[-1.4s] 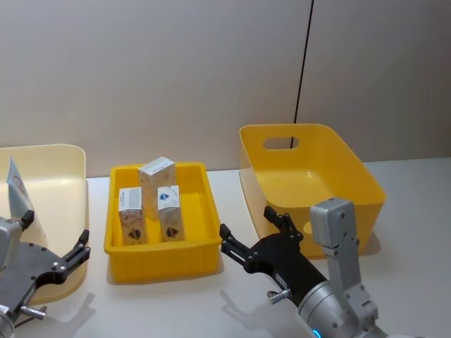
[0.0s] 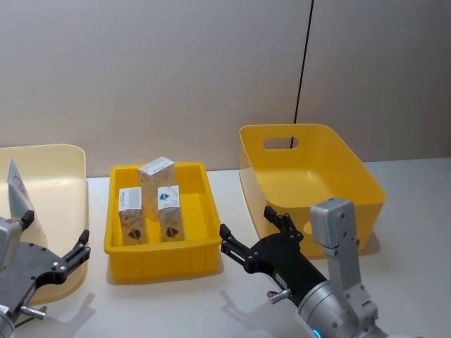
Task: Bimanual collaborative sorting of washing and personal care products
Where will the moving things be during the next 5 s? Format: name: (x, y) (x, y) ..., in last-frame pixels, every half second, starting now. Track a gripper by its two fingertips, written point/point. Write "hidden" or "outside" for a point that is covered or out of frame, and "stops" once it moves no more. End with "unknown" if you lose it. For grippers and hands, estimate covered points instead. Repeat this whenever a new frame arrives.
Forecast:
blue and white cleanser tube: (25, 215) (25, 215) (25, 215) (25, 215) (25, 215) (25, 215) (26, 215) (33, 211) (40, 209) (40, 192) (40, 160)
left gripper: (30, 213)/(86, 233) (22, 210)/(78, 227) (15, 206)/(71, 221) (7, 202)/(62, 214) (3, 199)/(47, 208) (0, 194)/(43, 201) (5, 190)/(55, 193) (16, 189)/(55, 190) (28, 188)/(49, 188) (30, 172)/(40, 172) (28, 142)/(37, 142)

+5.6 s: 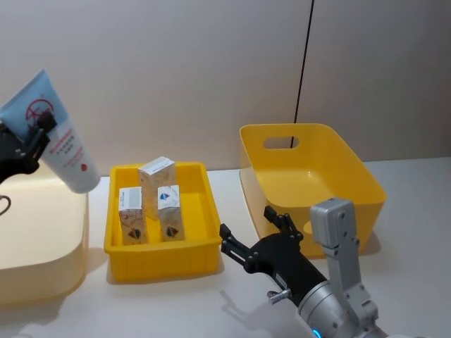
blue and white cleanser tube: (54, 134) (88, 159) (123, 184) (139, 196) (142, 199) (144, 201) (144, 202) (143, 202) (141, 201) stops
left gripper: (41, 118)/(50, 118) (79, 142)/(88, 144) (117, 166)/(125, 169) (134, 178)/(142, 182) (136, 182)/(145, 186) stops
right gripper: (223, 227)/(268, 210) (223, 227)/(268, 210) (223, 227)/(268, 210) (217, 231)/(261, 211) (208, 238)/(250, 214) (194, 245)/(234, 216) (160, 254)/(198, 216) (139, 248)/(179, 208) (127, 242)/(169, 204) (123, 238)/(162, 205) (124, 233)/(158, 207)

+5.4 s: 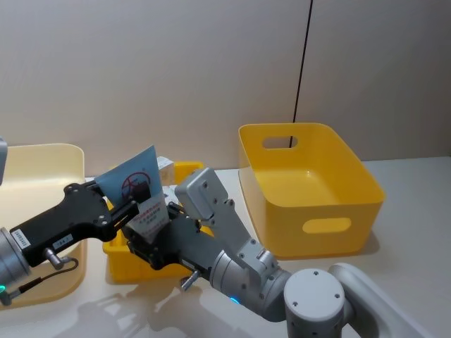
blue and white cleanser tube: (139, 201) (142, 199) (169, 185) (223, 154) (278, 117) (303, 110) (305, 130) (306, 151) (308, 172) (314, 193) (316, 203)
left gripper: (137, 184)/(146, 189) (125, 173)/(156, 198) (123, 170)/(158, 200) stops
right gripper: (125, 230)/(155, 208) (129, 229)/(156, 208) (157, 211)/(184, 194) (208, 173)/(236, 163) (259, 132)/(290, 128) (281, 119)/(316, 118) (283, 128)/(319, 126) (284, 137)/(321, 133) (284, 144)/(326, 139) (283, 145)/(331, 139) (277, 138)/(327, 133)

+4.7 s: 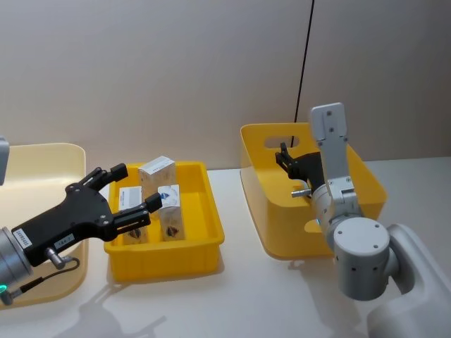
left gripper: (124, 170)/(159, 200) (124, 170)/(159, 200) (104, 182)/(144, 209) (84, 193)/(129, 218) (65, 204)/(114, 225) (51, 208)/(103, 228) (38, 212)/(92, 231) (30, 214)/(85, 233) stops
right gripper: (283, 145)/(331, 139) (273, 133)/(325, 128) (262, 152)/(311, 143) (250, 170)/(298, 158) (238, 188)/(284, 173) (227, 201)/(272, 185) (216, 215)/(260, 197) (206, 218)/(249, 198) (198, 207)/(241, 187) (191, 210)/(234, 190) (182, 208)/(225, 188)

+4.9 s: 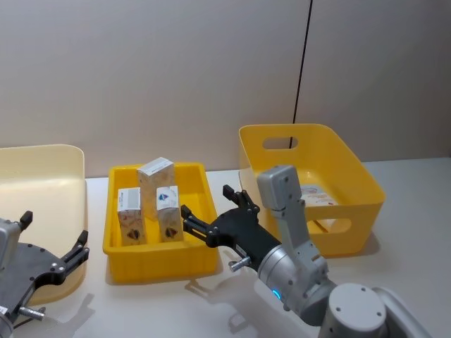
small carton with blue logo: (170, 213) (170, 213) (170, 213) (170, 213) (171, 213) (174, 213) (177, 213) (183, 203) (189, 191) (224, 166) (266, 138)
right gripper: (184, 208)/(226, 189) (175, 204)/(218, 184) (166, 205)/(208, 185) (157, 207)/(197, 186) (155, 207)/(192, 188) (160, 206)/(191, 190) (164, 206)/(190, 192) (172, 194)/(196, 183) (180, 180)/(203, 170) (216, 155)/(240, 147) (258, 128)/(284, 122)

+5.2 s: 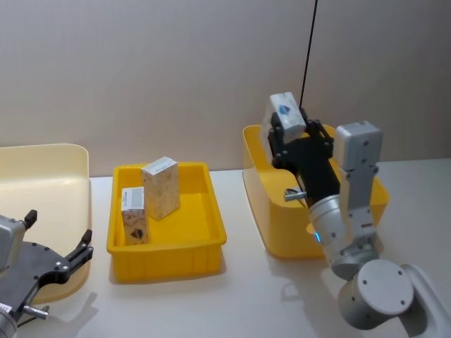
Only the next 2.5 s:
small carton with blue logo: (283, 127) (325, 148) (334, 170) (327, 198) (325, 207) (324, 211)
right gripper: (275, 117)/(302, 112) (315, 135)/(342, 131) (322, 156)/(350, 153) (314, 164)/(354, 161) (305, 163)/(353, 159) (297, 160)/(350, 155)

